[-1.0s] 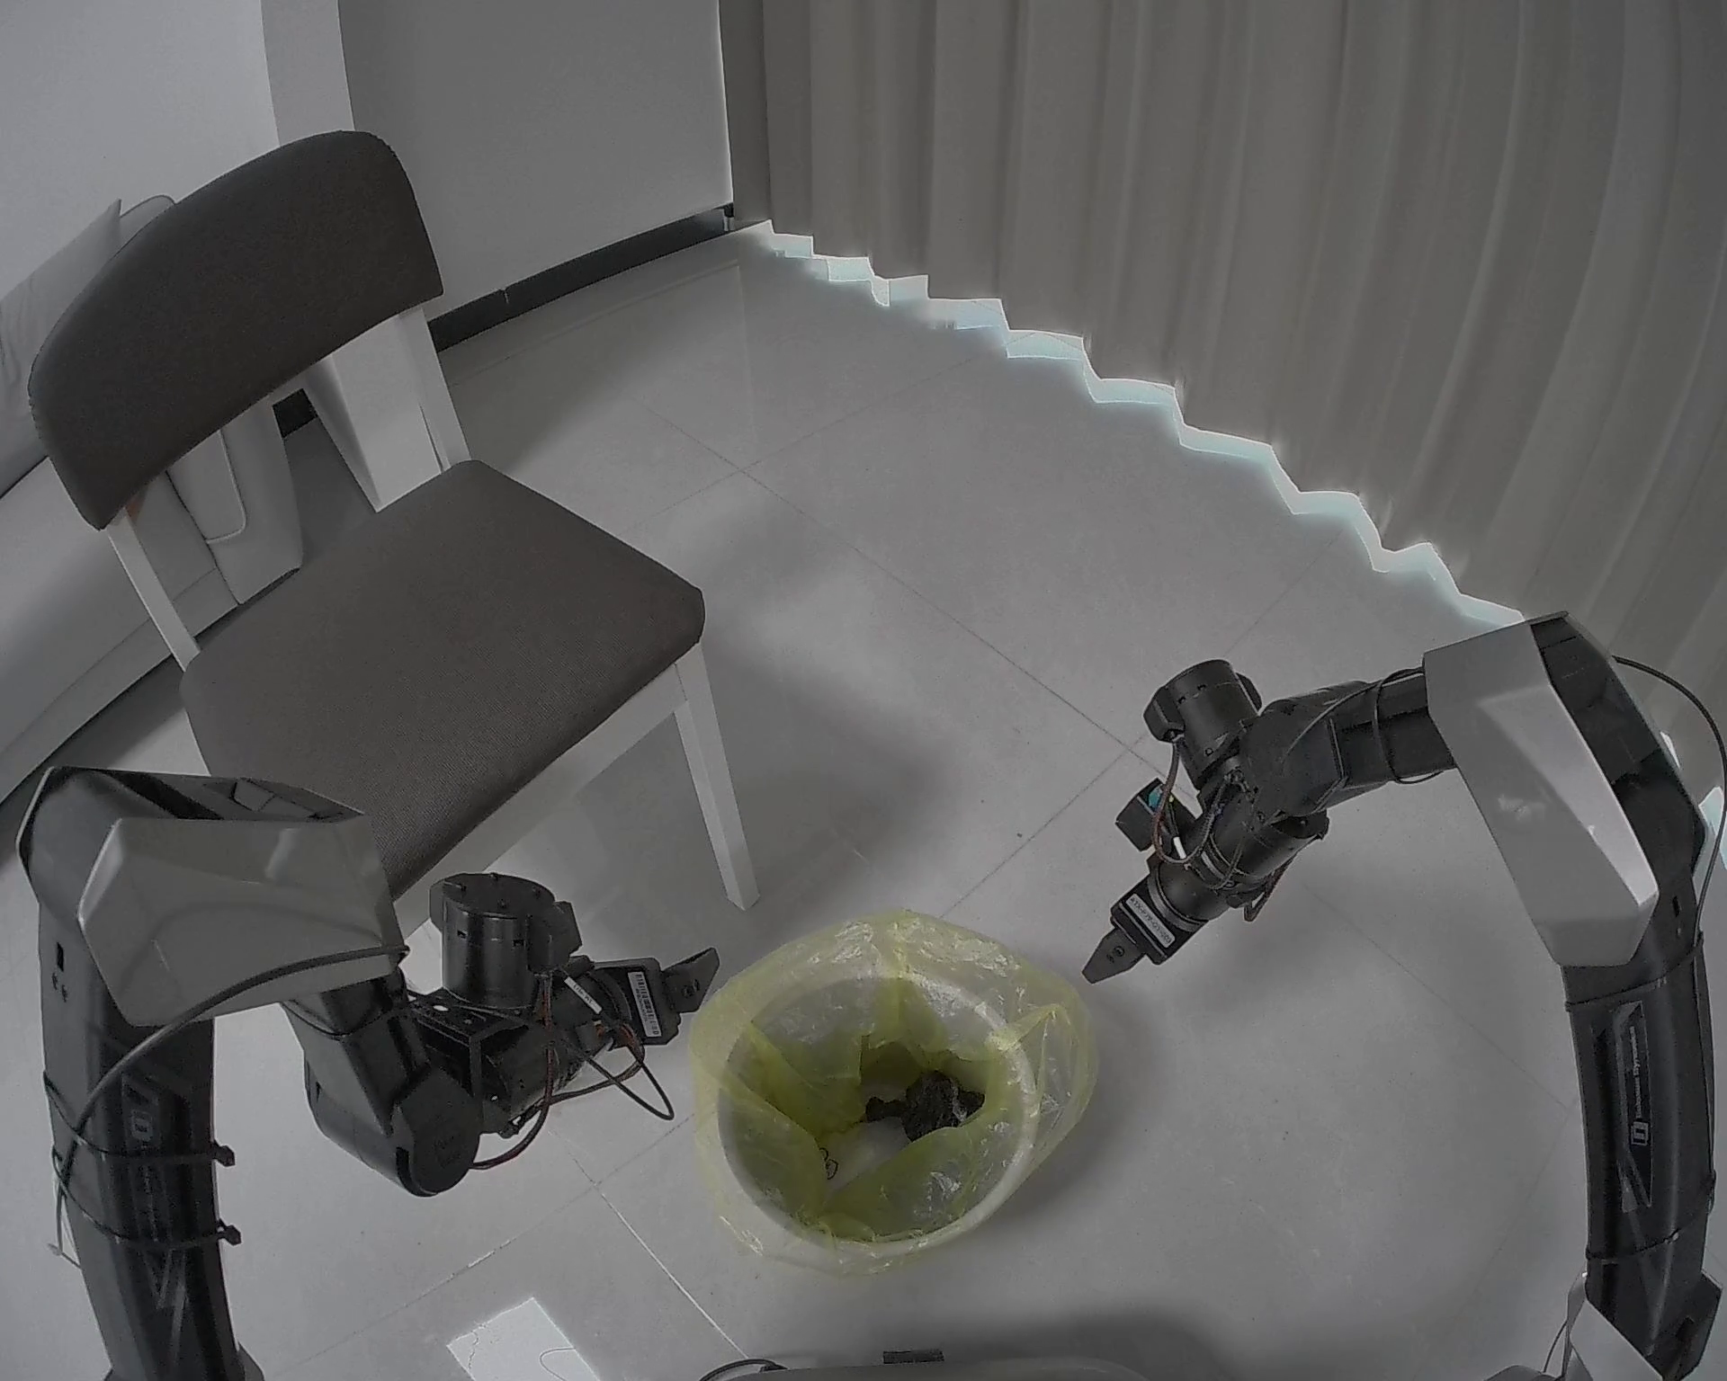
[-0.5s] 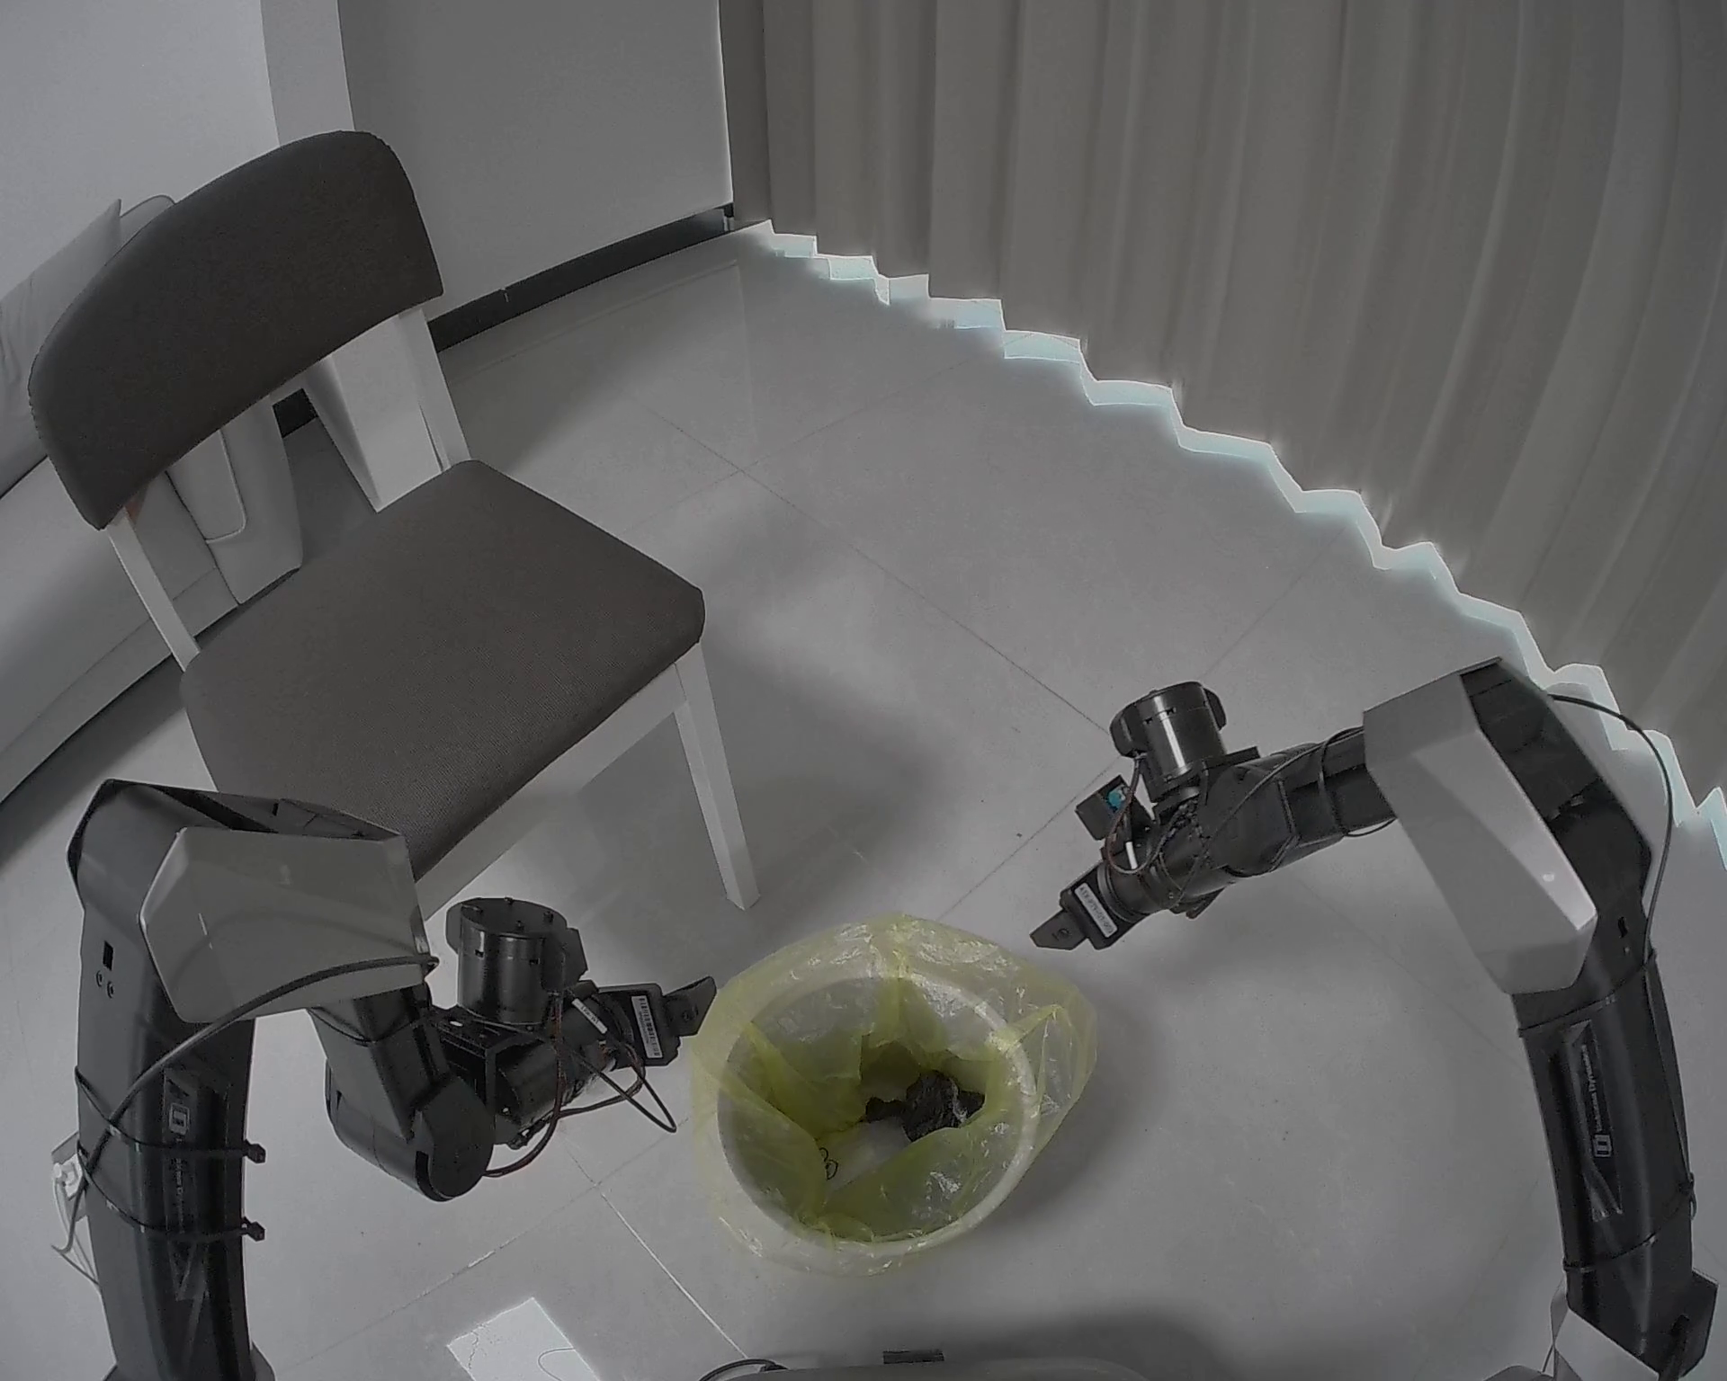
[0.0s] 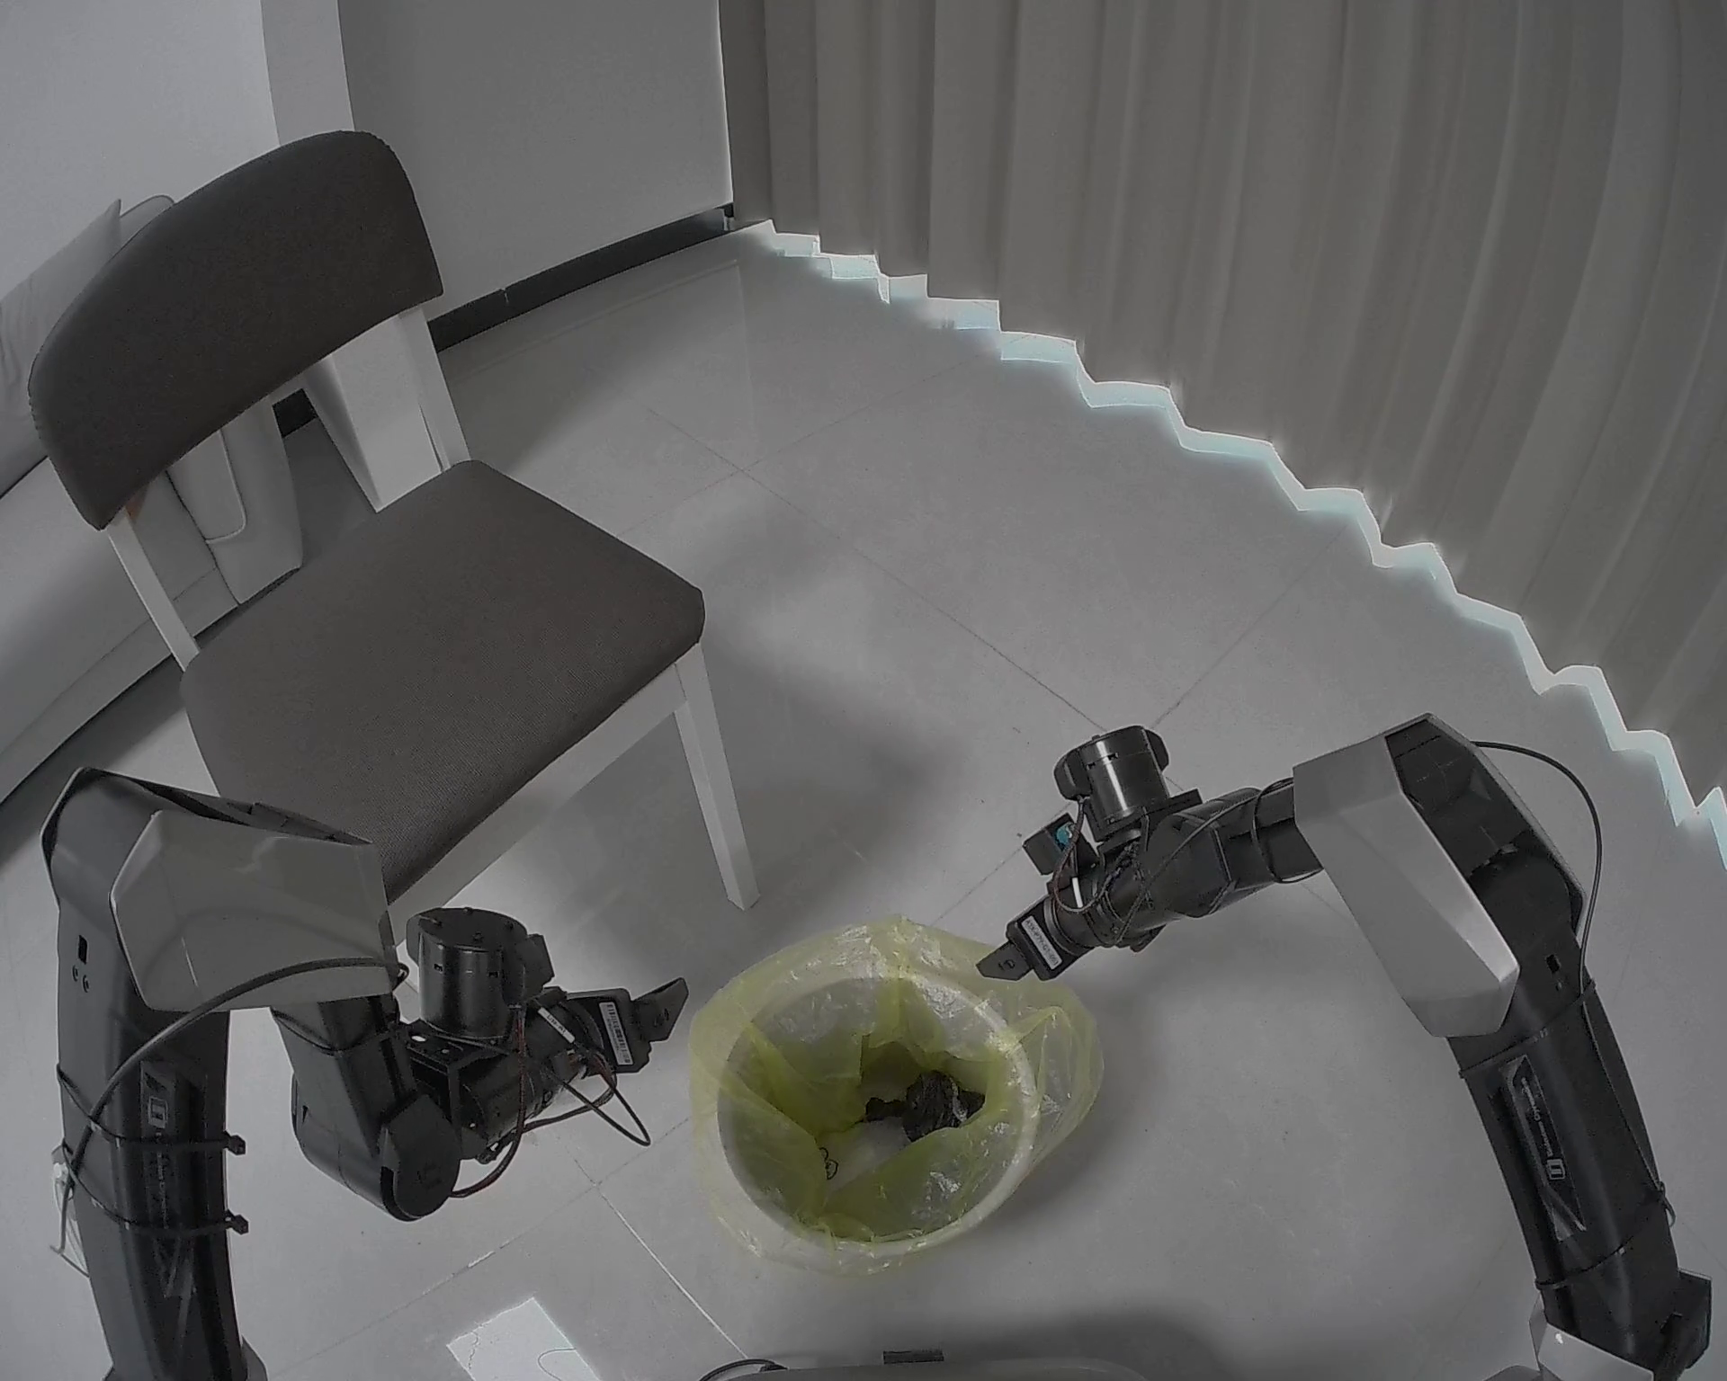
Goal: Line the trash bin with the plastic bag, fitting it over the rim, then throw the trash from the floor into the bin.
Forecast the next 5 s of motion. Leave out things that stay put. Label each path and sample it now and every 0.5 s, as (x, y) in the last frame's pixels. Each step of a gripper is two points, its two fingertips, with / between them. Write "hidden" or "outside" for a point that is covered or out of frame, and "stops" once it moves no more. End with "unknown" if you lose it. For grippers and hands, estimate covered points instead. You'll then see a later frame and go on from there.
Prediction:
robot's left gripper: (572, 1004)/(684, 996) (568, 1006)/(681, 998) (563, 1004)/(675, 996) (531, 963)/(643, 953) (434, 835)/(547, 820) (231, 831)/(323, 828) (71, 990)/(129, 1062) (47, 1116)/(108, 1247) (56, 1128)/(163, 1207) (88, 1158)/(210, 1219) (88, 1159)/(212, 1220)
robot's right gripper: (987, 964)/(1069, 905) (986, 1020)/(1066, 965) (998, 998)/(1079, 945) (1053, 891)/(1141, 838) (1192, 800)/(1295, 739) (1441, 734)/(1552, 683) (1687, 931)/outside (1654, 1198)/(1709, 1099) (1665, 1131)/outside (1641, 1150)/(1720, 1082) (1649, 1135)/outside

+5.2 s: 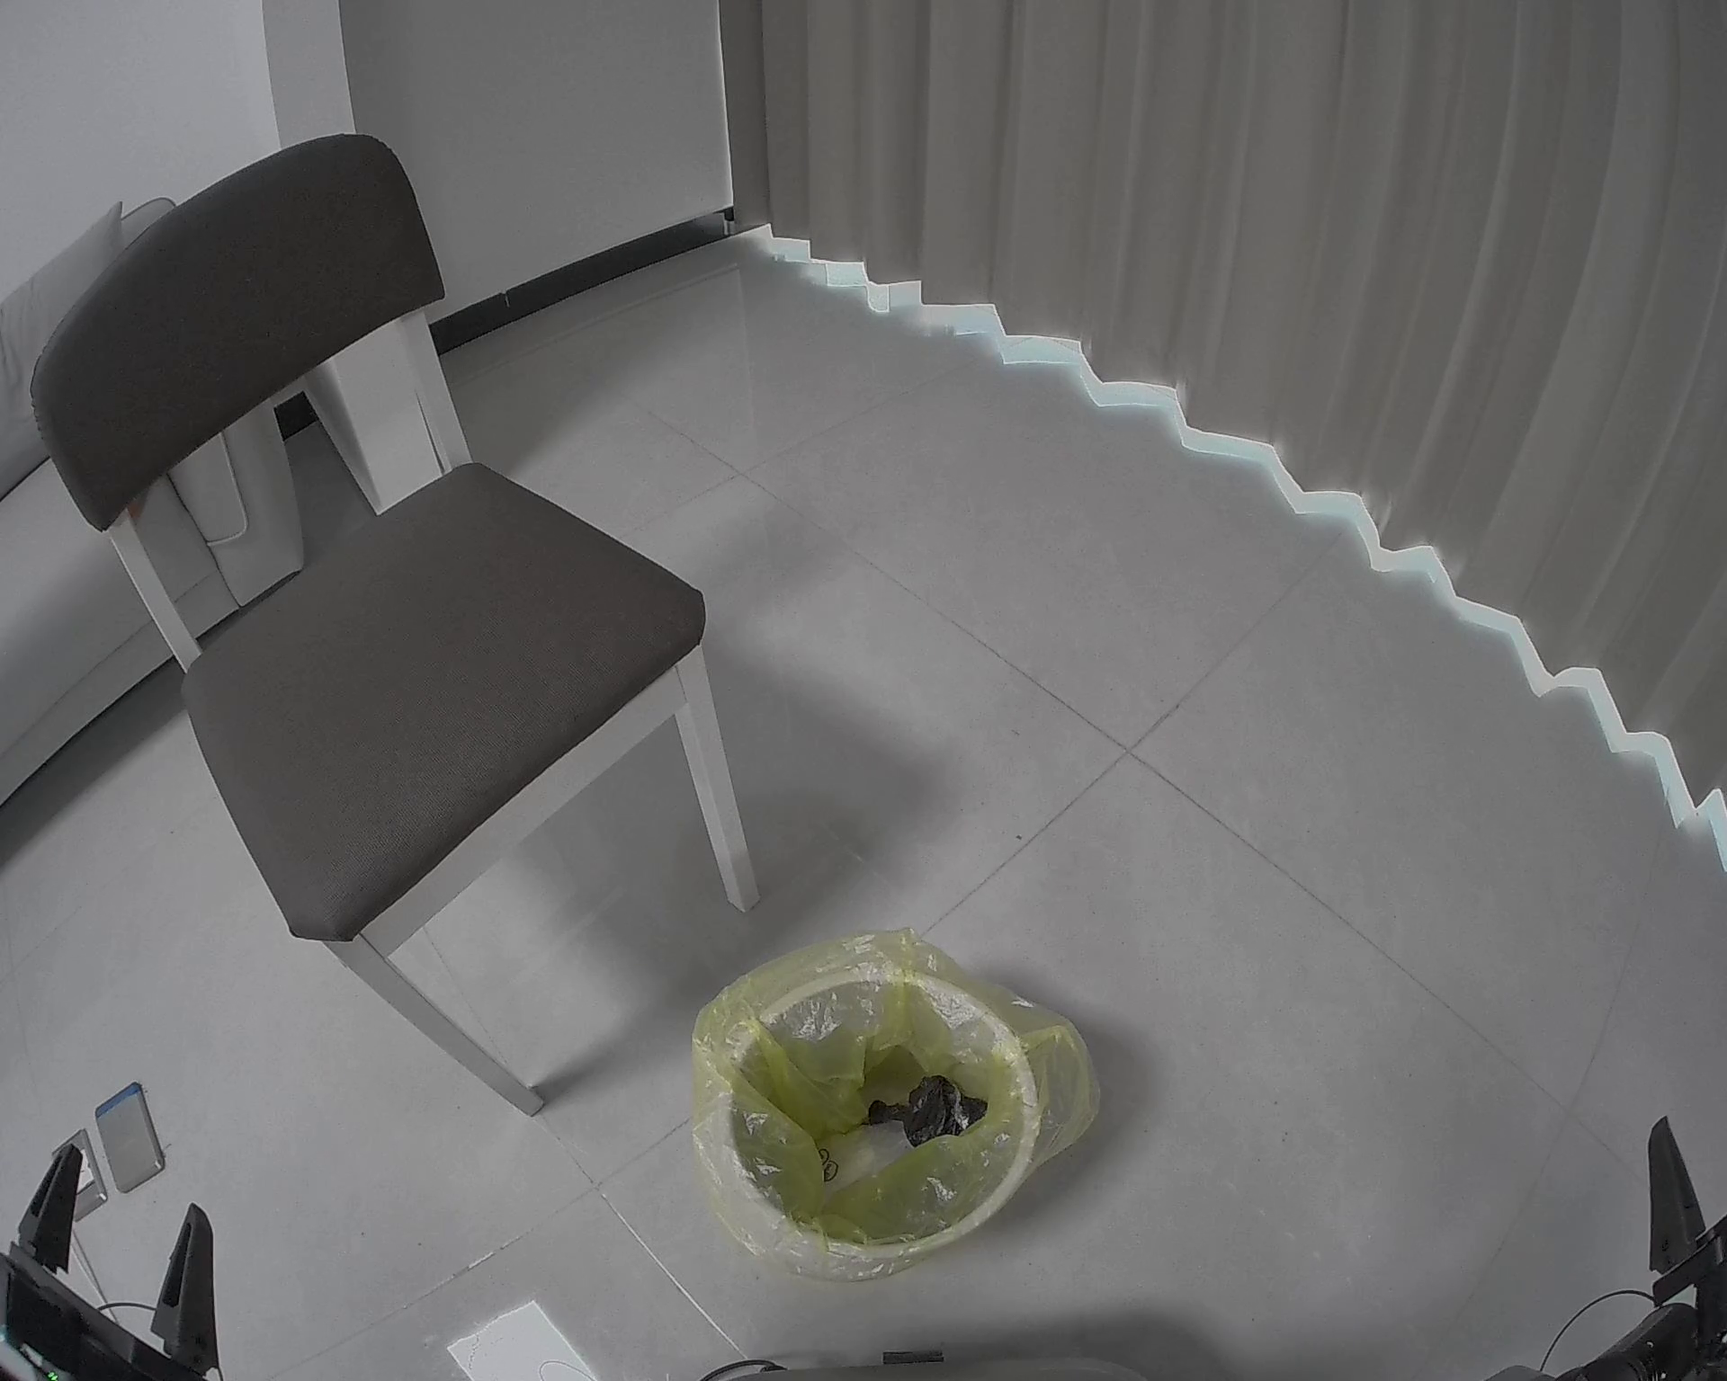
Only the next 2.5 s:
robot's right gripper: (1664, 1121)/outside (1648, 1140)/(1725, 1082) (1659, 1126)/outside (1630, 1157)/outside (1622, 1164)/(1720, 1090) (1633, 1152)/(1725, 1095)

